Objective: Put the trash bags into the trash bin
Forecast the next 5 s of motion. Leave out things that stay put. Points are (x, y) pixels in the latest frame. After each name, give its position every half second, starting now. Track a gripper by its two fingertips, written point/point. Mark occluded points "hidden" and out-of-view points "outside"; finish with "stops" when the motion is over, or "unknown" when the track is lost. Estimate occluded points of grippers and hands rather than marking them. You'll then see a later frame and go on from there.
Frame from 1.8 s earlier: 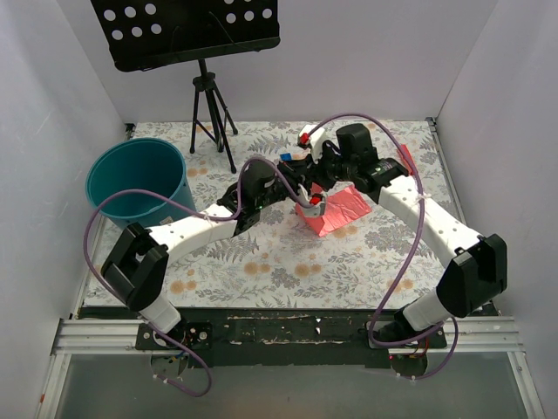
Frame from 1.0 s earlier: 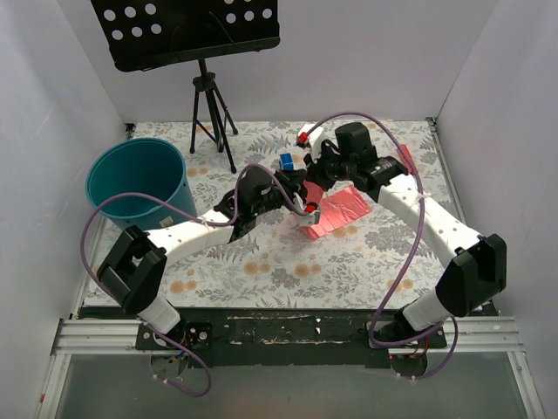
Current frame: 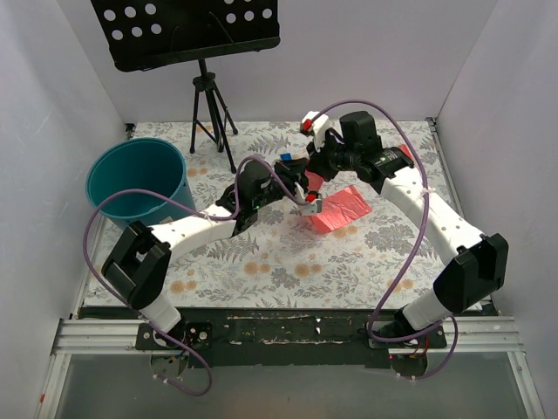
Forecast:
unrolled red trash bag: (335, 205) (333, 202) (333, 201) (332, 201) (332, 201) (332, 201) (332, 201) (335, 202) (332, 217) stops
robot's left gripper: (308, 160)/(308, 162) (309, 139)/(311, 155) (275, 135)/(283, 146) (301, 170)/(306, 177) (306, 157)/(313, 168) (313, 162)/(314, 164) (313, 156)/(315, 160) (314, 159)/(314, 160) (303, 166)/(303, 167) (272, 216)/(278, 227) (258, 220)/(265, 230)
robot's right gripper: (306, 168)/(306, 168) (309, 174)/(309, 174) (310, 177)/(310, 177) (308, 177)/(308, 177) (308, 175)/(308, 175) (308, 173)/(308, 173) (308, 173)/(308, 173) (306, 177)/(311, 169) (323, 178)/(323, 178) (333, 237)/(336, 226) (321, 253)/(320, 243)

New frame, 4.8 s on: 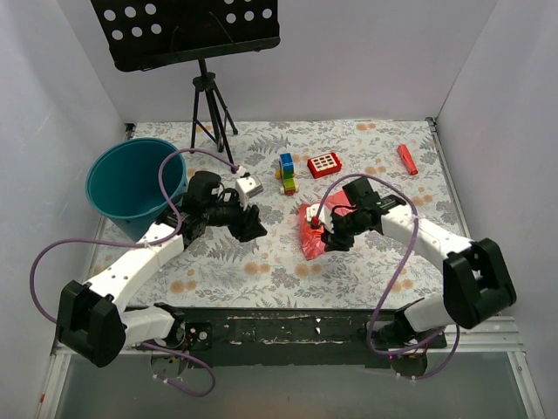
unrolled red trash bag: (331, 218) (331, 214) (331, 210) (331, 207) (329, 207) stops
robot's left gripper: (260, 221)/(267, 232) (252, 218)/(260, 227) (253, 219)/(258, 230) (273, 185)/(277, 200) (287, 179)/(294, 194) (292, 183)/(293, 185) (294, 183)/(294, 184) (294, 179)/(295, 181) (291, 179)/(291, 180) stops
robot's right gripper: (324, 250)/(324, 240) (314, 251)/(313, 246) (295, 212)/(295, 212) (289, 183)/(289, 183) (286, 178)/(286, 178) (288, 179)/(288, 179) (296, 179)/(296, 179) (292, 182)/(294, 177) (289, 178)/(289, 178) (293, 170)/(293, 170) (289, 178)/(291, 174)

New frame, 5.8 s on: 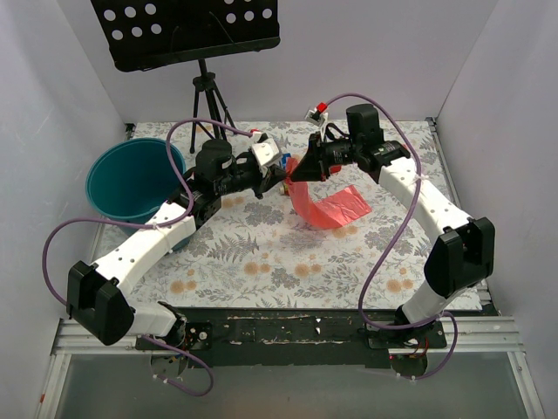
robot's right gripper: (288, 178)/(288, 178) (307, 166)/(307, 166) (290, 176)/(292, 172) (286, 176)/(286, 176) (304, 165)/(304, 165) (289, 174)/(292, 169) (288, 172)/(288, 172) (299, 172)/(299, 172) (293, 173)/(296, 170) (286, 178)/(286, 178) (291, 175)/(291, 175)

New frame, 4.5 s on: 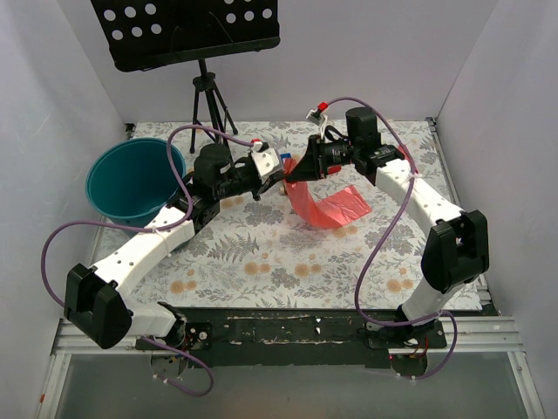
unrolled red trash bag: (323, 203) (329, 201) (331, 202) stops
robot's left gripper: (287, 174)/(288, 176) (284, 177)/(284, 179) (281, 172)/(282, 174) (286, 173)/(291, 182) (296, 175)/(297, 177) (288, 178)/(288, 180) (295, 172)/(299, 181) (301, 176)/(301, 178) (299, 181)/(299, 183) (298, 182)/(298, 184) (292, 178)/(292, 180)
robot's right gripper: (286, 178)/(286, 177) (291, 175)/(291, 175) (299, 175)/(299, 175) (300, 172)/(300, 172) (300, 172)/(300, 172) (310, 169)/(310, 169) (305, 172)/(305, 172) (303, 172)/(305, 170) (297, 170)/(299, 166) (291, 173)/(291, 173) (310, 166)/(310, 166)

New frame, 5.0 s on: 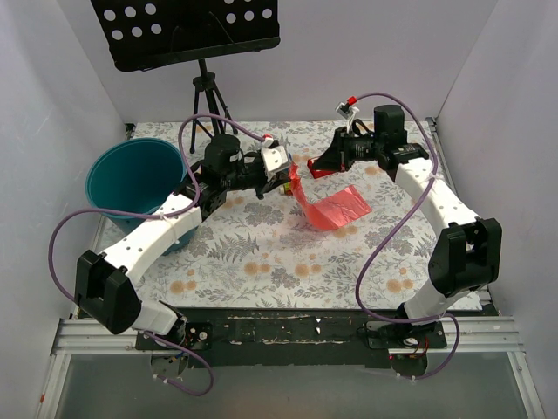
robot's left gripper: (292, 178)/(292, 180) (292, 176)/(293, 177) (291, 173)/(292, 175) (291, 179)/(291, 181) (287, 182)/(288, 184) (298, 153)/(308, 168) (308, 162)/(311, 166) (305, 167)/(306, 168) (301, 170)/(302, 171) stops
robot's right gripper: (311, 166)/(311, 166) (294, 175)/(295, 172) (290, 177)/(290, 177) (300, 174)/(300, 174) (311, 168)/(311, 168) (313, 166)/(313, 166) (312, 167)/(312, 167) (318, 169)/(319, 169) (307, 171)/(317, 164) (306, 167)/(312, 164) (321, 163)/(321, 163)

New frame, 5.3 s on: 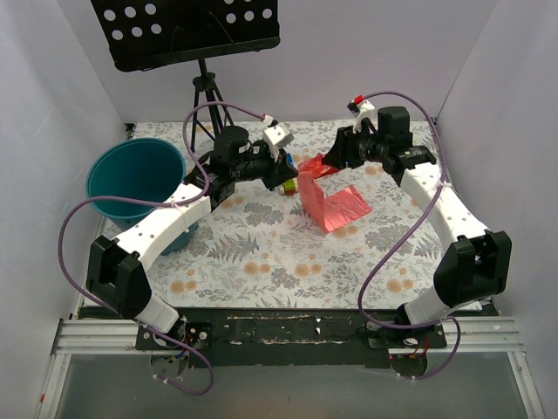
unrolled red trash bag: (330, 197) (330, 201) (330, 202) (329, 201) (330, 198) (331, 195) (338, 187) (341, 182) (335, 184) (331, 183) (330, 182)
robot's left gripper: (297, 172)/(298, 174) (297, 171)/(298, 172) (293, 169)/(297, 173) (298, 150)/(314, 160) (307, 159)/(308, 160) (298, 146)/(299, 147) (291, 166)/(292, 167) (295, 154)/(308, 175) (324, 159)/(328, 170) (320, 163)/(320, 165) (296, 161)/(297, 162)
robot's right gripper: (321, 160)/(331, 157) (302, 170)/(311, 164) (311, 170)/(311, 170) (312, 165)/(312, 165) (314, 163)/(314, 163) (308, 172)/(326, 166) (349, 164)/(350, 164) (347, 175)/(347, 175) (335, 169)/(335, 169) (341, 173)/(348, 170) (358, 172)/(358, 172)

